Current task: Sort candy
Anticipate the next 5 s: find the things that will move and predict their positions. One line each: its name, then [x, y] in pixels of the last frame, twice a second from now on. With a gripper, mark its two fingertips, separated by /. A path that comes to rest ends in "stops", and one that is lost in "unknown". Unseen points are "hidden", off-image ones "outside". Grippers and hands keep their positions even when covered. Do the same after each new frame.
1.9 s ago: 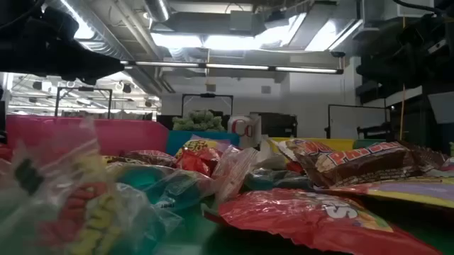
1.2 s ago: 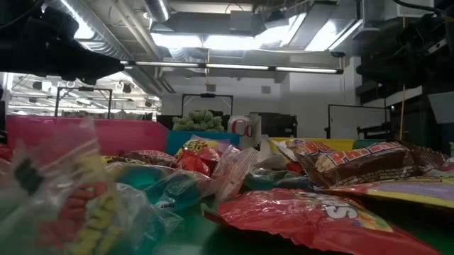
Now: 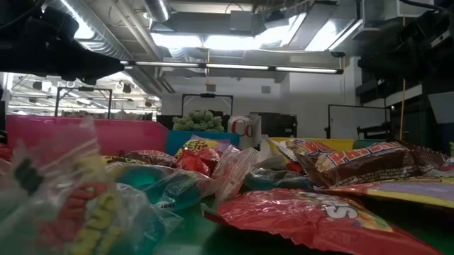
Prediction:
robot's right gripper: [357, 60]/[357, 60] outside/[368, 16] outside outside/[366, 26] [362, 87]/[369, 100] [370, 141]/[378, 146] [363, 158]/[372, 161] [369, 169]/[375, 170] [377, 151]/[378, 151] [364, 96]/[365, 97] [370, 98]/[371, 98]

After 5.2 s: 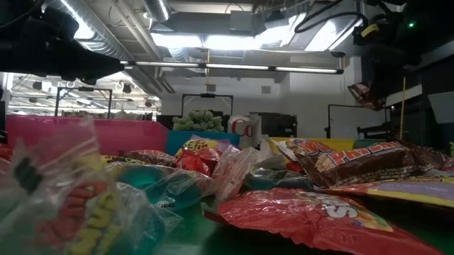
yellow candy packet: [201, 149] [201, 149] [201, 149] [201, 149] [201, 149] [201, 149] [201, 149] [202, 149] [202, 149] [205, 148] [211, 131]
robot's left gripper: [123, 65]/[119, 62] [123, 65]/[119, 62] [122, 34]/[118, 28] [151, 28]/[147, 21] [206, 35]/[203, 26] [225, 79]/[221, 71] [213, 118]/[208, 113] [214, 120]/[207, 112] [207, 150]/[199, 146] [204, 149]/[201, 148] [208, 134]/[208, 133]

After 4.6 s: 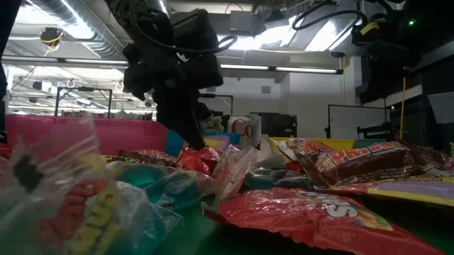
yellow candy packet: [206, 148] [213, 125] [219, 102] [203, 118] hidden hidden hidden hidden hidden hidden hidden
robot's left gripper: [203, 148]/[202, 148] [212, 122]/[212, 122] [221, 96]/[221, 96] [204, 111]/[204, 111] [207, 110]/[208, 110] [214, 105]/[214, 104] [219, 101]/[218, 100] stops
robot's right gripper: [364, 97]/[369, 96] [363, 97]/[368, 96] [363, 97]/[369, 96] [366, 99]/[371, 98] [378, 102]/[381, 104] [441, 92]/[443, 103] outside outside outside outside outside

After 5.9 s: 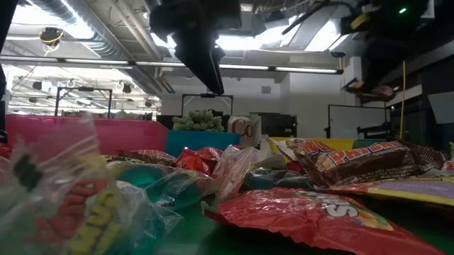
brown PayDay candy bar: [370, 91] [354, 108] [352, 123] hidden hidden hidden hidden hidden hidden hidden hidden
brown PayDay candy bar: [149, 159] [149, 159] [149, 159] [149, 159] [149, 159] [149, 159] [155, 154] [197, 117] [232, 91] [256, 80] [277, 69]
robot's left gripper: [221, 93]/[217, 91] [213, 89]/[207, 86] [206, 88]/[199, 83] [174, 99]/[160, 90] [168, 148]/[153, 150] [163, 164]/[151, 167] [155, 165]/[154, 166] [188, 121]/[187, 120] [231, 93]/[231, 93] [256, 80]/[256, 80] [276, 66]/[277, 66]
robot's right gripper: [362, 87]/[363, 86] [348, 98]/[349, 98] [343, 102]/[347, 99] [343, 103]/[347, 99] [343, 103]/[347, 99] [343, 103]/[347, 99] [343, 103]/[347, 99] [342, 103]/[345, 103] [321, 82]/[321, 93] [293, 56]/[293, 73] [284, 50]/[284, 66]

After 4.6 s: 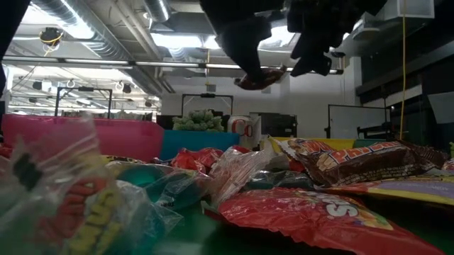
brown PayDay candy bar: [260, 79] [280, 67] [291, 79] [301, 92] [321, 106] [343, 121] [362, 133] stops
robot's left gripper: [259, 78]/[260, 78] [276, 66]/[277, 66] [276, 65]/[278, 66] [277, 61]/[284, 65] [279, 63]/[286, 66] [266, 72]/[270, 76] [183, 101]/[178, 98] [89, 85]/[74, 72] outside outside outside
robot's right gripper: [291, 54]/[291, 71] [284, 51]/[285, 66] [284, 57]/[284, 58] [296, 71]/[296, 71] [343, 99]/[344, 99] [344, 100]/[345, 99] stops

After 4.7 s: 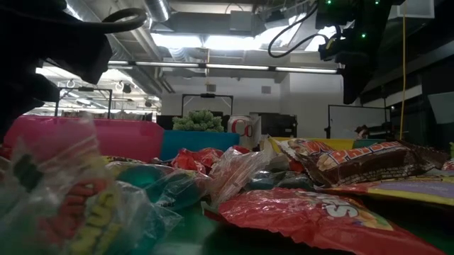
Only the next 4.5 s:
red candy packet: hidden hidden hidden [60, 110] [76, 104] [92, 99] [87, 113] hidden hidden hidden
robot's left gripper: outside outside outside [35, 96]/[35, 96] [81, 51]/[81, 51] [83, 94]/[83, 94] [77, 113]/[79, 114] [103, 111]/[107, 111] [109, 109]/[113, 110] [109, 109]/[113, 110]
robot's right gripper: [343, 101]/[347, 100] [343, 101]/[347, 100] [343, 101]/[347, 100] [343, 101]/[347, 100] [343, 101]/[347, 100] [337, 99]/[341, 99] [336, 91]/[338, 98] [366, 75]/[358, 85] [428, 103]/[401, 108] [413, 141]/[388, 140]

